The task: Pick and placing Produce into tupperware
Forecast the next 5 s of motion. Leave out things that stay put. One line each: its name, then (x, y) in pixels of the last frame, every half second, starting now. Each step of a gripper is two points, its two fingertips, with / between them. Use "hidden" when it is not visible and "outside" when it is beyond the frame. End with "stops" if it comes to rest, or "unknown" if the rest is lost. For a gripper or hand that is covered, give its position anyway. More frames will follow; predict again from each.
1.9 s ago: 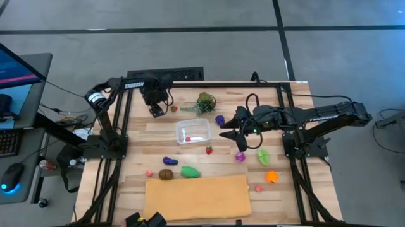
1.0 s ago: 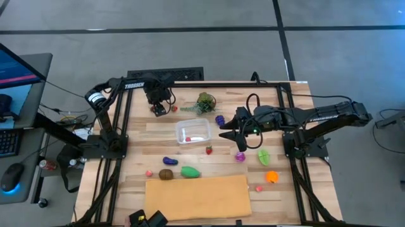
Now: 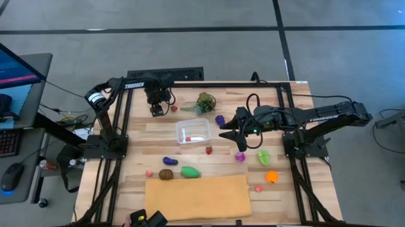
robot's left gripper: (153, 104)/(155, 111) (151, 107)/(153, 114) (151, 109)/(153, 116) (153, 107)/(155, 114) (153, 108)/(155, 113) (153, 109)/(154, 113) (157, 110)/(159, 113) (172, 107)/(174, 111) (182, 119)/(182, 123) (188, 123)/(189, 128) (189, 122)/(190, 127)
robot's right gripper: (219, 135)/(220, 128) (219, 135)/(220, 128) (219, 133)/(220, 127) (219, 134)/(220, 127) (219, 134)/(220, 127) (219, 134)/(220, 127) (219, 134)/(220, 127) (219, 136)/(220, 129) (220, 138)/(220, 131) (220, 140)/(221, 133) (221, 144)/(221, 137)

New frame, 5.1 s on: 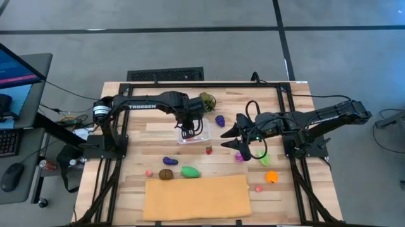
robot's left gripper: (190, 122)/(190, 128) (187, 128)/(187, 133) (186, 127)/(188, 134) (175, 121)/(176, 129) (172, 108)/(174, 116) (166, 103)/(168, 111) (158, 95)/(161, 103) (142, 92)/(147, 99) (117, 95)/(121, 100) (117, 84)/(121, 90) (145, 90)/(147, 100)
robot's right gripper: (221, 144)/(221, 137) (222, 145)/(221, 138) (222, 146)/(221, 139) (222, 146)/(221, 139) (221, 145)/(221, 138) (230, 142)/(232, 135) (244, 150)/(246, 143) (244, 151)/(245, 142) (242, 155)/(242, 144) (240, 153)/(241, 142) (241, 157)/(241, 145)

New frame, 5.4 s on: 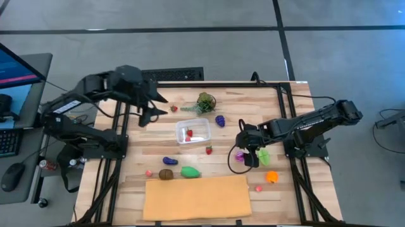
robot's left gripper: (168, 104)/(168, 114) (174, 117)/(173, 127) (157, 112)/(160, 122) (146, 108)/(150, 118) (141, 107)/(146, 116) stops

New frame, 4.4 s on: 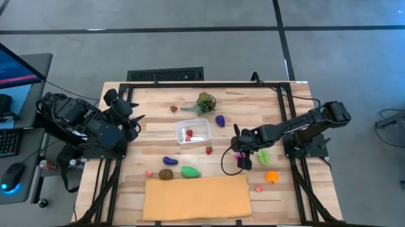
purple toy onion: (240, 156) (240, 156) (241, 155) (241, 155) (241, 154) (241, 154) (241, 154) (241, 154) (241, 151) (238, 144) (232, 136)
robot's right gripper: (238, 161)/(239, 148) (239, 163)/(241, 150) (241, 162)/(243, 151) (241, 162)/(242, 151) (241, 162)/(242, 151) (241, 162)/(242, 151) (240, 161)/(241, 151) (242, 160)/(243, 151) (241, 159)/(242, 150) (235, 150)/(237, 141) (226, 138)/(228, 130)

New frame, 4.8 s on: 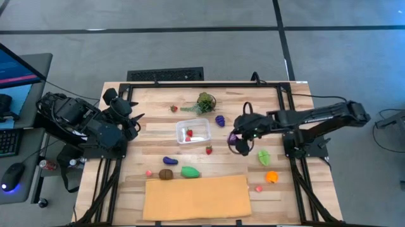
purple toy onion: (234, 139) (229, 131) (225, 124) (217, 120) (205, 122) (203, 124) (203, 126) (203, 128) stops
robot's right gripper: (228, 142)/(230, 134) (225, 135)/(227, 127) (222, 129)/(223, 121) (214, 122)/(217, 114) (200, 124)/(204, 117) (199, 129)/(202, 122) (199, 128)/(203, 122) (199, 130)/(203, 123) (199, 132)/(203, 125) (200, 129)/(204, 122) (199, 132)/(204, 126)

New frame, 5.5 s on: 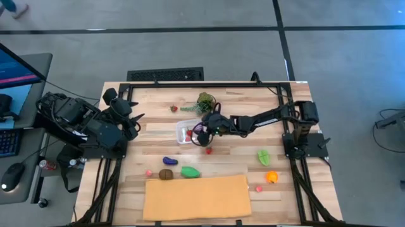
robot's right gripper: (195, 131)/(199, 124) (195, 133)/(200, 126) (195, 134)/(199, 127) (195, 135)/(199, 128) (196, 135)/(200, 127) (196, 135)/(200, 127) (194, 137)/(198, 128) (201, 140)/(204, 131) (222, 139)/(228, 131) (228, 139)/(233, 130) (240, 131)/(245, 120)

